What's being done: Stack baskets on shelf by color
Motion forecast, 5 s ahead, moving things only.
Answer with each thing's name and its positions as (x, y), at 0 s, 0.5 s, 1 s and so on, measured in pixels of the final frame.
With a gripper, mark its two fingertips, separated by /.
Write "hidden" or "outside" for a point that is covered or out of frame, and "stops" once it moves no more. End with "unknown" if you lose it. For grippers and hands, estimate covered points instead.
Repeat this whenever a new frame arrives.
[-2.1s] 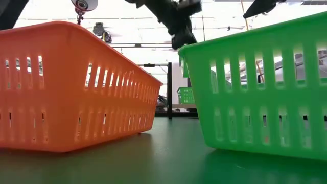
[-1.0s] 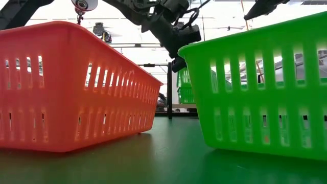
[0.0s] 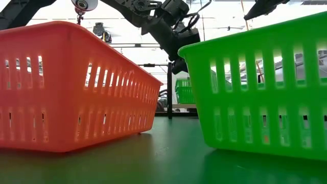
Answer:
orange plastic basket: (71, 87) (71, 87) (71, 87) (71, 87) (71, 87) (71, 87) (73, 88) (94, 86) (130, 61) (161, 23) (164, 35)
robot's left gripper: (193, 69)/(193, 72) (195, 58)/(197, 62) (183, 18)/(184, 19) (135, 25)/(131, 22) outside outside outside outside (96, 31)/(95, 31) (149, 10)/(149, 10) (151, 28)/(151, 28)
robot's right gripper: (247, 18)/(244, 21) (247, 18)/(244, 21) (242, 22)/(240, 25) (237, 15)/(234, 19) (233, 12)/(231, 17) (231, 9)/(229, 14) (229, 5)/(227, 10) (229, 4)/(226, 9) outside outside (174, 21)/(174, 21)

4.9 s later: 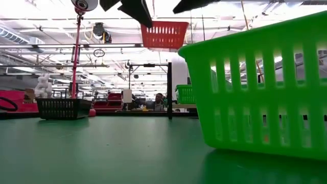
orange plastic basket: (164, 35) (164, 34) (167, 35) (173, 40) (189, 37) (207, 37) (231, 49) (245, 56) (250, 62) (253, 68) (255, 74)
robot's left gripper: (152, 27)/(151, 27) (151, 25)/(151, 25) (157, 19)/(157, 20) (159, 17)/(159, 20) (146, 24)/(145, 27) (127, 34)/(126, 35) (127, 33)/(126, 34) (139, 30)/(137, 30) (142, 33)/(139, 34) (147, 35)/(145, 36) (147, 35)/(144, 36)
robot's right gripper: (174, 13)/(174, 14) (172, 30)/(173, 30) (174, 32)/(174, 32) (179, 36)/(179, 36) (201, 33)/(201, 33) (219, 33)/(219, 33) (237, 52)/(237, 52) (248, 56)/(248, 56) (255, 59)/(255, 59) (257, 69)/(257, 69) (256, 74)/(256, 74)

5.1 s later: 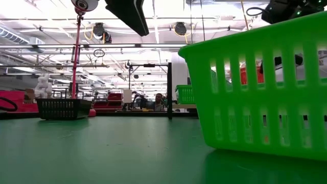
orange plastic basket: (256, 76) (257, 80) (258, 83) hidden hidden hidden hidden hidden hidden hidden hidden
robot's left gripper: (147, 35)/(144, 36) (149, 34)/(146, 34) (151, 32)/(148, 32) (151, 33)/(148, 33) (152, 35)/(150, 35) (138, 39)/(136, 38) (104, 67)/(100, 70) (84, 67)/(78, 72) (56, 79)/(50, 83) (61, 85)/(56, 90) (65, 94)/(60, 99)
robot's right gripper: (257, 74)/(257, 74) (261, 77)/(261, 77) (262, 78)/(260, 76) (258, 72)/(256, 70) (233, 46)/(233, 47) (235, 24)/(234, 26) (227, 10)/(225, 12) (234, 24)/(232, 25) (236, 18)/(234, 20) stops

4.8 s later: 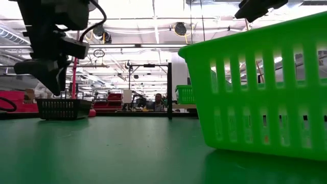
black plastic basket: (64, 109) (64, 109) (69, 105) (106, 73) (138, 50) (155, 49) (155, 51) (153, 40) (170, 27) (198, 29) (213, 51)
robot's left gripper: (62, 91)/(57, 96) (63, 100)/(58, 105) (65, 104)/(64, 104) (103, 58)/(103, 58) (144, 46)/(144, 46) (155, 41)/(154, 41) (160, 36)/(160, 37) (171, 25)/(171, 26) outside outside (105, 25)/(105, 24)
robot's right gripper: (236, 18)/(234, 19) (236, 18)/(234, 20) (233, 15)/(231, 17) (192, 19)/(192, 20) (170, 19)/(170, 21) (162, 30)/(163, 31) (165, 41)/(166, 41) (166, 44)/(166, 44) (185, 33)/(185, 33) (209, 33)/(209, 33) (217, 55)/(217, 55)

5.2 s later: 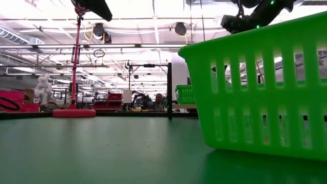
black plastic basket: (219, 60) (224, 66) (229, 71) (231, 75) (231, 80) (231, 86) hidden hidden hidden hidden hidden
robot's left gripper: (110, 21)/(111, 19) (118, 14)/(118, 10) (119, 14)/(118, 11) (121, 12)/(120, 10) (121, 12)/(120, 10) (124, 10)/(122, 6) outside outside outside (203, 18)/(199, 6) (244, 8)/outside
robot's right gripper: (219, 62)/(219, 62) (225, 73)/(225, 73) (232, 73)/(232, 73) (234, 78)/(233, 78) (234, 79)/(233, 77) (233, 78)/(231, 75) (238, 78)/(237, 76) (236, 93)/(235, 92) (234, 92)/(233, 91) (233, 84)/(232, 83) (233, 63)/(232, 62)

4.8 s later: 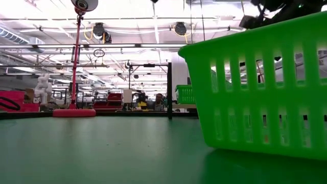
green plastic basket: (265, 88) (265, 88) (261, 86) (244, 58) (218, 20) (198, 20) (196, 42) (195, 63) (194, 80) (191, 91) (191, 91)
robot's left gripper: outside (248, 18)/outside (213, 61)/(208, 60) (209, 48)/(209, 48) outside (179, 9)/(179, 9) (186, 36)/(186, 37) (185, 64)/(185, 65) (182, 71)/(183, 71) (181, 71)/(182, 72) (182, 31)/(184, 31)
robot's right gripper: (232, 68)/(232, 67) (233, 62)/(233, 61) (233, 62)/(233, 61) (233, 62)/(233, 61) (235, 60)/(235, 60) (241, 51)/(241, 50) (243, 52)/(242, 52) (243, 51)/(243, 50) (243, 51)/(243, 50) (243, 51)/(243, 50) (238, 38)/(237, 39)

